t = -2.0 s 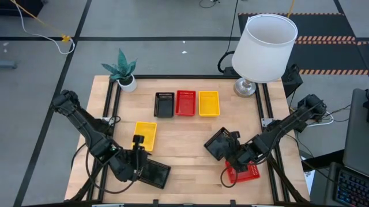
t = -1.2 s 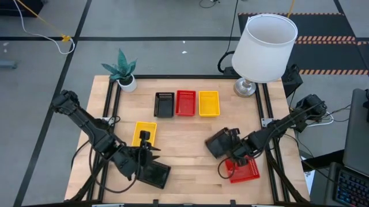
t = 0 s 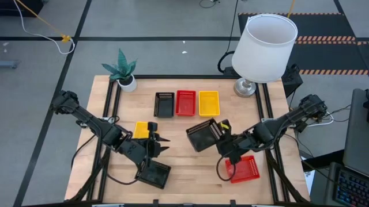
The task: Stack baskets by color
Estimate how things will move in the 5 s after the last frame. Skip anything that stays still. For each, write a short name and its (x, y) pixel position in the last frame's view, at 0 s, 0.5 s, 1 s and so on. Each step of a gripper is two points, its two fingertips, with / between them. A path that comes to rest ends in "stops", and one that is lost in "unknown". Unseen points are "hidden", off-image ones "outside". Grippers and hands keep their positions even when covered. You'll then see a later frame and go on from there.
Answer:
black plastic basket: (204, 135) (202, 120) (198, 121) (196, 127) (195, 129) (194, 129) (193, 129) (191, 128) (189, 127) (185, 120) (177, 105)
robot's left gripper: (170, 141)/(169, 146) (174, 135)/(173, 141) (175, 132)/(174, 137) (181, 134)/(178, 145) (187, 135)/(183, 144) (189, 140)/(186, 145) (188, 140)/(186, 144) (186, 141)/(186, 142) (185, 142)/(184, 142) (182, 136)/(182, 136) (177, 120)/(176, 120)
robot's right gripper: (215, 142)/(215, 142) (210, 126)/(210, 126) (207, 128)/(207, 128) (206, 133)/(206, 133) (205, 133)/(205, 133) (205, 134)/(205, 133) (204, 134)/(204, 133) (198, 137)/(196, 133) (193, 142)/(191, 131) (204, 137)/(204, 126) (211, 136)/(211, 125)

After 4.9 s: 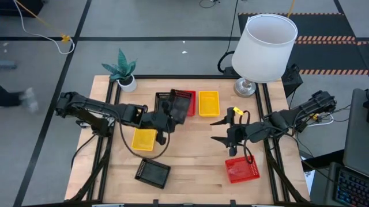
black plastic basket: (178, 106) (170, 101) (167, 100) (165, 100) (164, 101) (163, 101) (162, 100) (161, 99) (162, 101) stops
robot's left gripper: (179, 122)/(178, 122) (173, 114)/(173, 114) (170, 110)/(170, 110) (168, 110)/(168, 110) (168, 111)/(168, 112) (167, 111)/(167, 112) (166, 111)/(166, 111) (164, 109)/(164, 110) (166, 111)/(166, 112) stops

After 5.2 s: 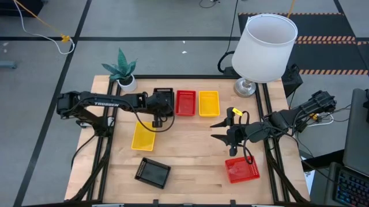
robot's left gripper: (166, 111)/(166, 112) (166, 110)/(166, 111) (165, 109)/(165, 111) (165, 106)/(165, 112) (165, 108)/(165, 112) (163, 111)/(163, 112) (163, 112)/(163, 113) (163, 112)/(163, 113) (162, 112)/(162, 113) (158, 120)/(158, 122) (147, 142)/(147, 148)

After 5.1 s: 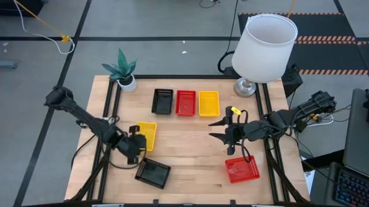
yellow plastic basket: (144, 136) (144, 136) (141, 134) (142, 127) (152, 118) (164, 109) (176, 100) (177, 100) stops
robot's left gripper: (145, 144)/(145, 150) (140, 144)/(140, 150) (139, 148)/(139, 148) (139, 142)/(139, 142) (145, 129)/(145, 129) (156, 118)/(156, 119) (173, 114)/(173, 114) (175, 114)/(175, 114) (175, 114)/(175, 115) (176, 115)/(176, 116) (178, 117)/(178, 118)
robot's right gripper: (209, 133)/(209, 125) (209, 133)/(209, 125) (209, 133)/(209, 125) (208, 131)/(209, 123) (198, 127)/(199, 120) (190, 118)/(192, 111) (182, 126)/(183, 119) (180, 118)/(181, 112) (180, 116)/(180, 113) stops

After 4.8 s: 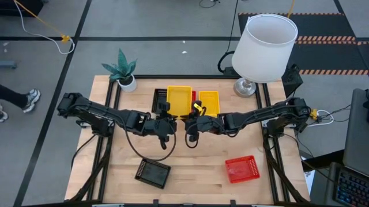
yellow plastic basket: (179, 102) (179, 102) (182, 102) (189, 104) (197, 103) (204, 98) (210, 88) (210, 93) (209, 98) stops
robot's left gripper: (177, 117)/(177, 117) (179, 118)/(179, 123) (178, 114)/(180, 124) (165, 105)/(168, 115) (161, 100)/(164, 109) stops
robot's right gripper: (180, 115)/(181, 114) (181, 115)/(181, 115) (184, 115)/(184, 115) (192, 118)/(192, 118) (200, 117)/(200, 117) (205, 114)/(205, 113) (213, 101)/(213, 101) (210, 106)/(210, 106) (210, 109)/(210, 109) stops

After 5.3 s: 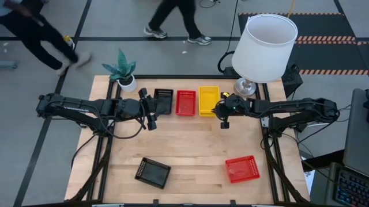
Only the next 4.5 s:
robot's left gripper: (164, 101)/(166, 111) (164, 101)/(166, 111) (164, 101)/(166, 111) (164, 101)/(166, 111) (164, 102)/(166, 112) (164, 102)/(166, 112) (164, 106)/(166, 116) (163, 117)/(164, 126) (161, 130)/(161, 140) (161, 133)/(161, 143)
robot's right gripper: (211, 110)/(211, 110) (211, 111)/(211, 110) (211, 111)/(211, 110) (211, 113)/(211, 107) (213, 112)/(213, 105) (215, 115)/(216, 109) (220, 133)/(219, 126) (226, 162)/(225, 154) (241, 180)/(241, 173) (239, 181)/(238, 177)

